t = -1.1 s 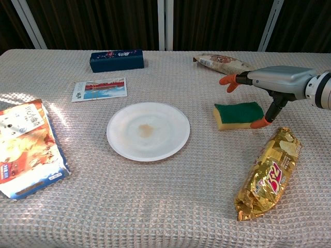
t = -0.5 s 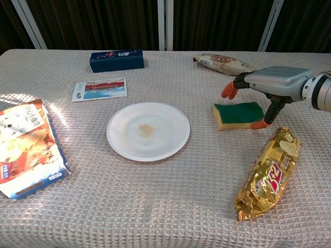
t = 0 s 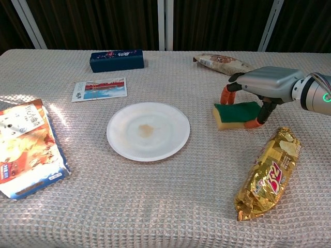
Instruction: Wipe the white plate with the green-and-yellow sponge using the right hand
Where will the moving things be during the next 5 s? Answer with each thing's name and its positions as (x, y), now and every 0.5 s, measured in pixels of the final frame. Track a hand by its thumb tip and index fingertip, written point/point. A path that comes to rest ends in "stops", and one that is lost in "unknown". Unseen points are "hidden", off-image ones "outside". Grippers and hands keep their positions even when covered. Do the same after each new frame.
green-and-yellow sponge: (237, 115) (229, 91) (165, 99) (145, 116) (150, 113) (156, 106) (151, 108) (149, 106) (148, 106) (146, 106) (144, 103)
right robot hand: (245, 125)/(223, 104) (233, 100)/(216, 87) (174, 103)/(155, 96) (155, 117)/(134, 115) (160, 113)/(139, 111) (165, 107)/(144, 105) (160, 109)/(138, 107) (156, 108)/(134, 109) (155, 108)/(133, 110) (153, 108)/(132, 109) (151, 105)/(130, 106)

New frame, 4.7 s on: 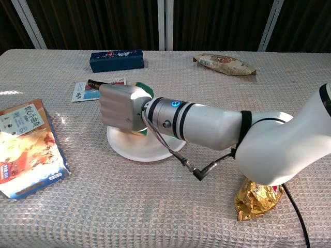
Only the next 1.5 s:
green-and-yellow sponge: (141, 109) (147, 98) (148, 103) (186, 88)
right robot hand: (148, 111)/(126, 113) (154, 101)/(132, 102) (155, 106)/(133, 107) (194, 89)/(174, 86)

